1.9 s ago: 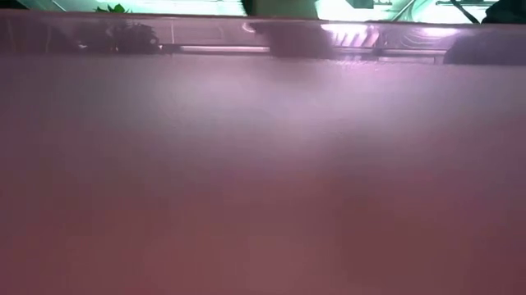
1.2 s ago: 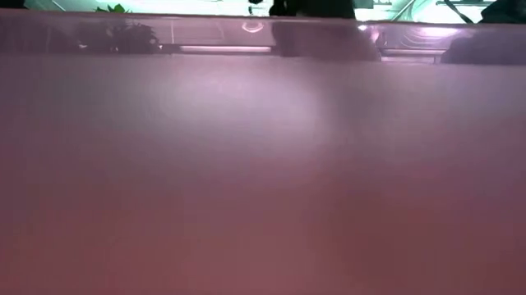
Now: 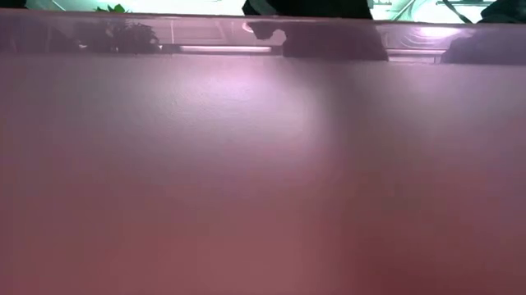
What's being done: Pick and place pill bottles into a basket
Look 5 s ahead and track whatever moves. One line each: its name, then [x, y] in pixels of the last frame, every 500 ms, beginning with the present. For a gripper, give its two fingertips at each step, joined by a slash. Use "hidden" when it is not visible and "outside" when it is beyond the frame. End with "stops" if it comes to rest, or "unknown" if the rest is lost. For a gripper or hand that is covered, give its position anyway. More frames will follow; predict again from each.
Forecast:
large white pill bottle: [374, 152] [386, 187] [390, 204] [387, 215] [380, 226] [370, 226] stops
black robot gripper: [333, 143]/[403, 135] [324, 108]/[412, 100] [325, 37]/[409, 55] [305, 4]/[357, 21] [278, 46]/[298, 49] [262, 77]/[281, 77] [259, 98]/[283, 98] [259, 116]/[287, 116] [262, 124]/[290, 124] [261, 121]/[288, 121] [256, 111]/[282, 111]

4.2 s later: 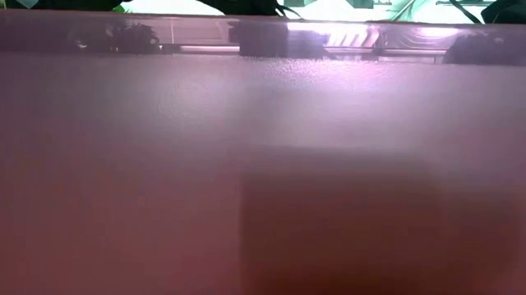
white pill bottle: hidden hidden hidden hidden hidden hidden [245, 16] [201, 66] hidden hidden hidden
black robot gripper: [263, 127]/[292, 127] [259, 117]/[286, 117] [255, 107]/[279, 107] outside outside outside [212, 16]/[263, 0] [189, 84]/[236, 77] [203, 114]/[252, 110] [209, 120]/[258, 116] [217, 124]/[267, 120]

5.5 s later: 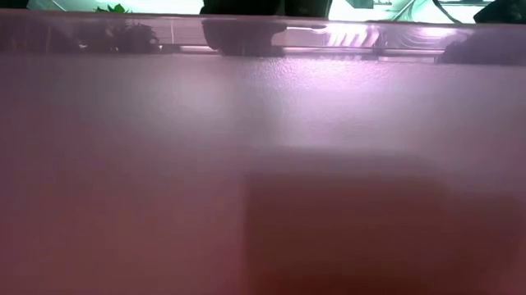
black robot gripper: [226, 127]/[275, 123] [223, 127]/[281, 123] [237, 114]/[292, 111] [261, 92]/[307, 91] [295, 51]/[317, 60] [283, 65]/[303, 67] [273, 89]/[297, 89] [271, 106]/[298, 106] [271, 111]/[300, 111] [271, 112]/[300, 112] [271, 117]/[300, 117]

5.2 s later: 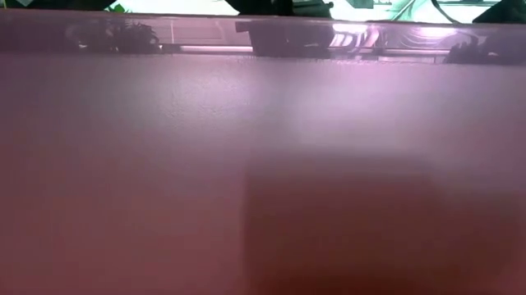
amber pill bottle: hidden hidden hidden hidden hidden hidden hidden hidden hidden [229, 7] [212, 65]
black robot gripper: [271, 119]/[300, 119] [271, 119]/[300, 119] [275, 127]/[304, 127] [279, 131]/[308, 131] [279, 131]/[308, 131] [278, 128]/[306, 128] [275, 119]/[301, 119] [271, 111]/[296, 111] [241, 59]/[275, 61] [210, 8]/[253, 12] [188, 59]/[240, 61]

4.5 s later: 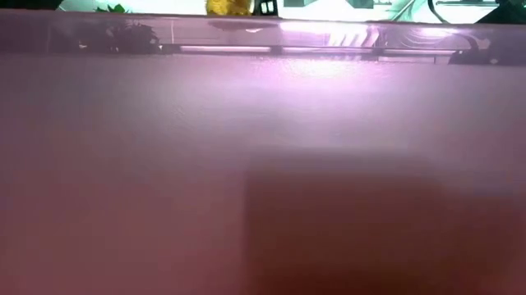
large white pill bottle: [368, 225] [368, 225] [368, 225] [368, 225] [368, 225] [363, 228] [359, 231] [358, 232] [357, 230] [356, 225] [356, 224]
amber pill bottle: [229, 7] [212, 65] [195, 124] [190, 167] [203, 185] [205, 188] stops
black robot gripper: [210, 8]/[253, 12] [188, 59]/[240, 61] [166, 109]/[226, 110] [158, 139]/[225, 139] [174, 139]/[243, 139] [215, 101]/[266, 101] [259, 58]/[289, 62] [292, 34]/[308, 41] [292, 75]/[309, 77] [298, 106]/[322, 106] [303, 120]/[331, 120]

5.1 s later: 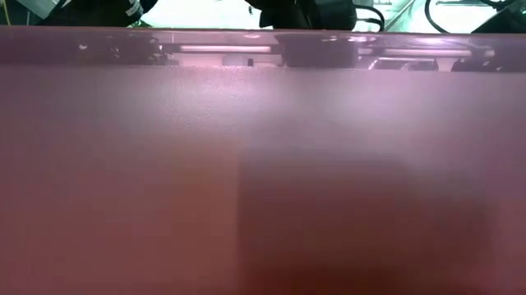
black robot gripper: [304, 123]/[333, 123] [304, 129]/[334, 129] [304, 135]/[336, 135] [304, 139]/[337, 139] [304, 139]/[337, 139] [304, 139]/[337, 139] [296, 119]/[325, 119] [291, 62]/[315, 57] [284, 2]/[308, 0] outside outside

